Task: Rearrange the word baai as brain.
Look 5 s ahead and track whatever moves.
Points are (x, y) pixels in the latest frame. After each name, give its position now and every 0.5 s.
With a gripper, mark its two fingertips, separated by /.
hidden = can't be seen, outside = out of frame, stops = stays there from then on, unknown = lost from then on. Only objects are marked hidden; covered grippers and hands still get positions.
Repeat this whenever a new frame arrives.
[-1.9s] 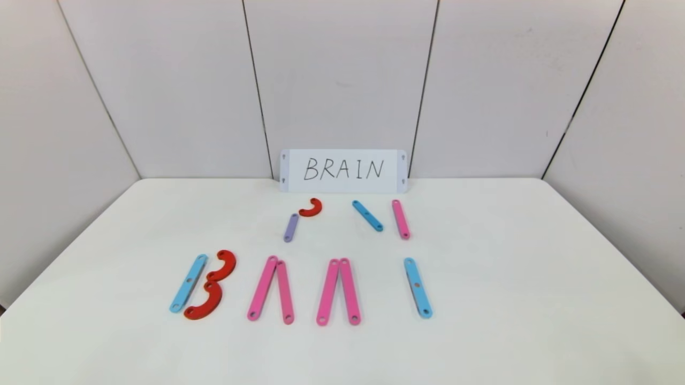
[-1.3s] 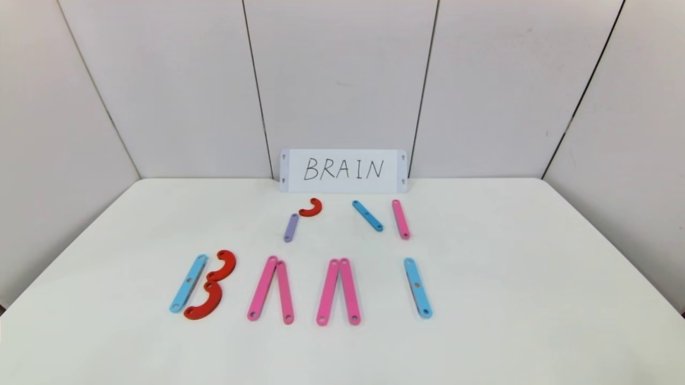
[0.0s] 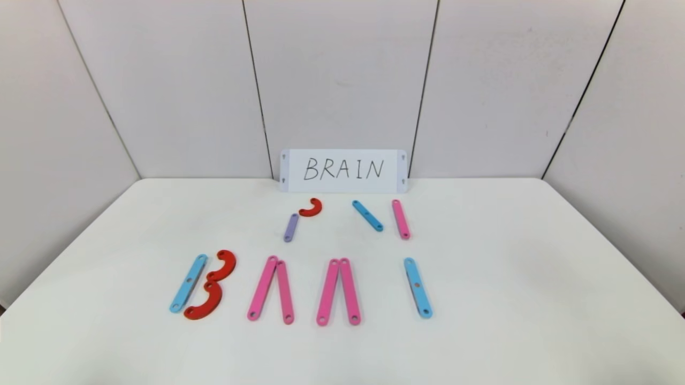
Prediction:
pink stick: (262, 289) (262, 289) (262, 289) (262, 289) (262, 289) (262, 289) (262, 289) (262, 289) (261, 278) (261, 265) (255, 242)
robot's left gripper: outside (21, 186)/(98, 193) (105, 193)/(160, 200) (156, 214)/(204, 226) (177, 232)/(223, 249) (201, 259)/(245, 282) (219, 275)/(260, 300) (229, 278)/(270, 300) (244, 284)/(262, 294) (254, 281)/(260, 284) (250, 226)/(257, 228)
robot's right gripper: outside (651, 200)/outside (544, 213)/(595, 204) (513, 227)/(557, 217) (503, 234)/(545, 224) (500, 238)/(541, 228) stops

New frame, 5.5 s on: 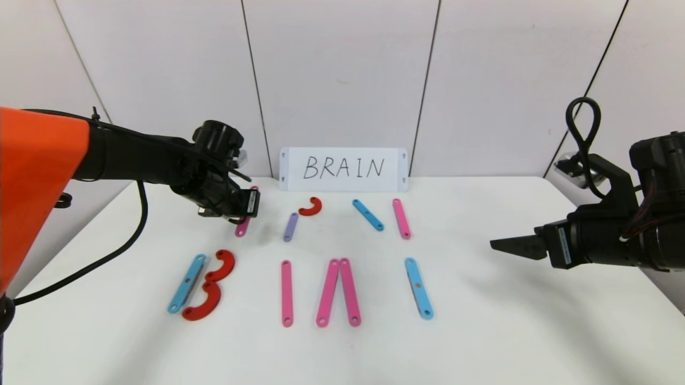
pink stick: (247, 212) (278, 214) (318, 211) (331, 213) (339, 215) stops
robot's left gripper: (244, 214)/(250, 214) (274, 215)/(280, 216) (315, 213)/(321, 214) (333, 215)/(339, 216) (338, 217)/(344, 218) (337, 219)/(343, 220) (333, 218)/(348, 221) (323, 212)/(360, 218) (302, 201)/(342, 203) (253, 225)/(302, 224) (240, 256)/(294, 251)

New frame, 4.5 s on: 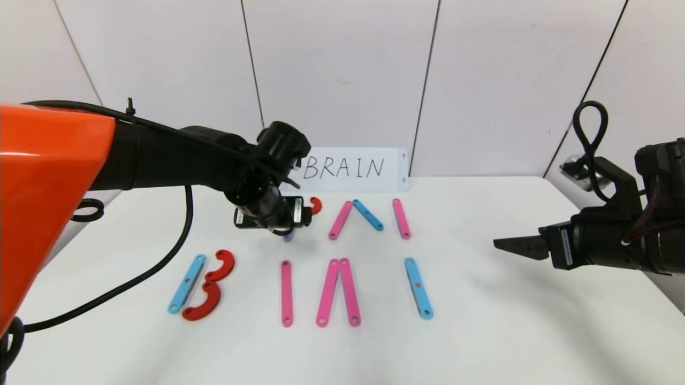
pink stick: (287, 293) (287, 293) (287, 293) (287, 293) (286, 294) (281, 295) (275, 264) (270, 235) (265, 226) (261, 218) (258, 217)
robot's left gripper: (255, 222)/(303, 222) (240, 254)/(294, 250) (238, 275)/(293, 270) (250, 283)/(302, 277) (254, 289)/(297, 285) (273, 288)/(281, 287) (273, 268)/(280, 267) (258, 214)/(264, 214) (256, 204)/(261, 204) (259, 205)/(265, 206) (255, 213)/(260, 214)

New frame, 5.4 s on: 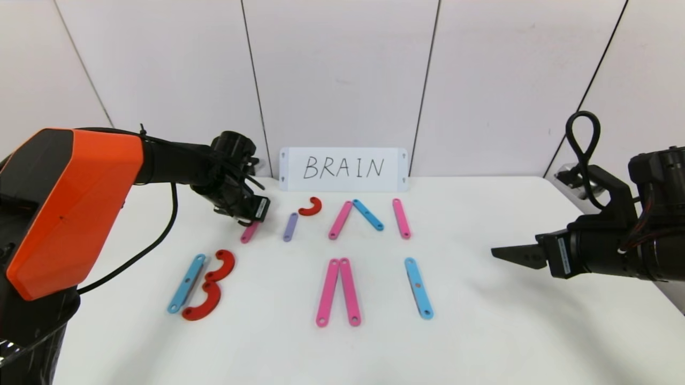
robot's left gripper: (254, 216)/(259, 217) (253, 214)/(259, 215) (245, 209)/(268, 214) (235, 202)/(273, 209) (224, 202)/(264, 210) (211, 203)/(254, 211) (213, 200)/(255, 208) (228, 202)/(267, 210) (236, 213)/(273, 220) stops

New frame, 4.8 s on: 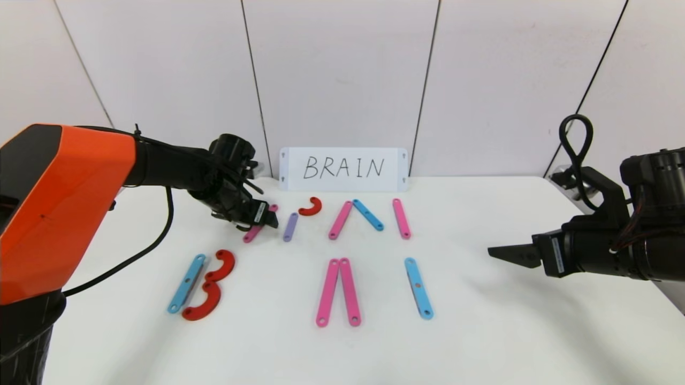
pink stick: (260, 224) (260, 224) (260, 224) (259, 222) (257, 220) (253, 229) (245, 263) (248, 275) (252, 282) (254, 288) (265, 290)
robot's left gripper: (237, 217)/(274, 224) (238, 217)/(275, 225) (240, 219)/(275, 227) (250, 222)/(264, 225) (254, 221)/(259, 222) (247, 227)/(253, 228) (239, 263)/(246, 263) (243, 276)/(250, 276) (246, 282)/(253, 282) (248, 286)/(255, 286) (240, 286)/(265, 287)

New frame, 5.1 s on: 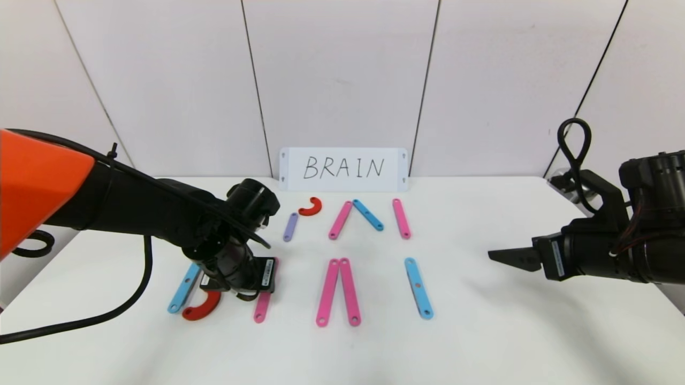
pink stick: (267, 290) (267, 291) (267, 291) (267, 291) (265, 291) (261, 292) (258, 292) (257, 292) stops
robot's left gripper: (237, 286)/(268, 288) (232, 285)/(282, 288) (230, 274)/(281, 279) (225, 274)/(276, 282) (221, 274)/(271, 283) (214, 272)/(265, 282) (210, 273)/(262, 283) (211, 281)/(264, 293) (210, 285)/(263, 298) (203, 289)/(257, 302) (213, 286)/(266, 297)

